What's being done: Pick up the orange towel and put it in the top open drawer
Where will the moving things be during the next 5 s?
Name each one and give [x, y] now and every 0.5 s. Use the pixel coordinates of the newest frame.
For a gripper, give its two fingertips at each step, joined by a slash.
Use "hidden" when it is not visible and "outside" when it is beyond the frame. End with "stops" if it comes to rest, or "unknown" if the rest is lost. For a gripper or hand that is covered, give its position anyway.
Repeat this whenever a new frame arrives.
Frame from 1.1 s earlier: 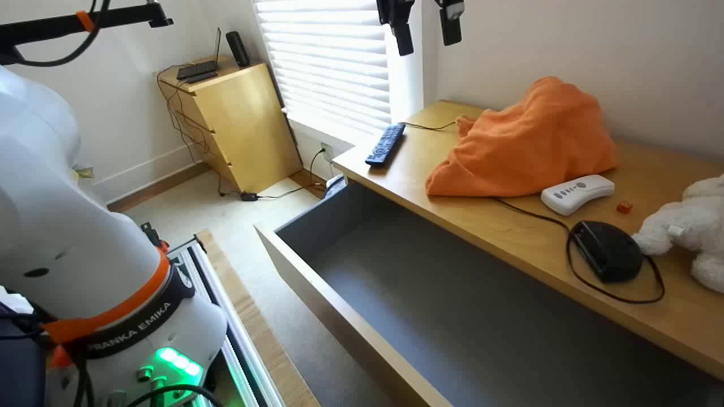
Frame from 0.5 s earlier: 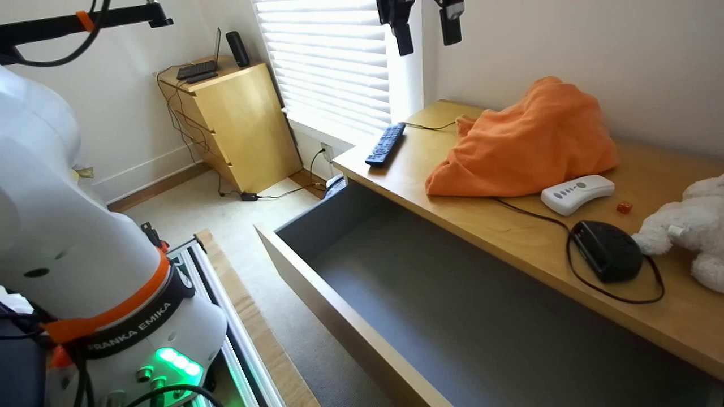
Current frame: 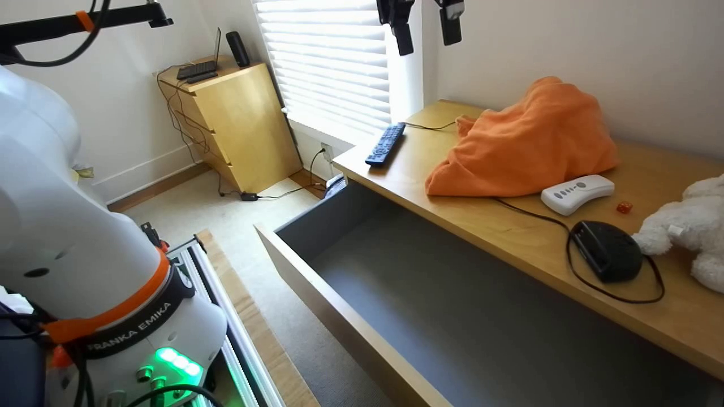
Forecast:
orange towel: [528, 147] [528, 147] [528, 147] [528, 147] [528, 147] [528, 147] [528, 147] [525, 140] [521, 132] [516, 123] [508, 105]
robot gripper: [406, 53]/[453, 43] [406, 53]/[452, 43] [399, 57]/[445, 46] [416, 53]/[463, 45] [455, 62]/[505, 69] [493, 90]/[540, 105] [505, 118]/[550, 130] [510, 104]/[542, 113] [516, 90]/[534, 96] [520, 79]/[527, 83] outside

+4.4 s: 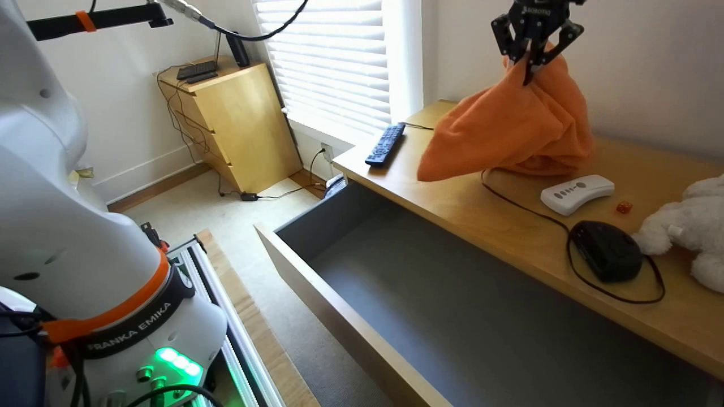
orange towel: [518, 127] [510, 109] [501, 91] [486, 107] [466, 145] [458, 192] [464, 251] [461, 291] [456, 311] [457, 324] [457, 337]
robot gripper: [520, 79]/[527, 83] outside outside outside outside [443, 53]/[435, 60] [456, 160]/[448, 168] [461, 231]/[454, 239] [466, 233]/[466, 244] [480, 167]/[496, 189] [493, 102]/[526, 133]

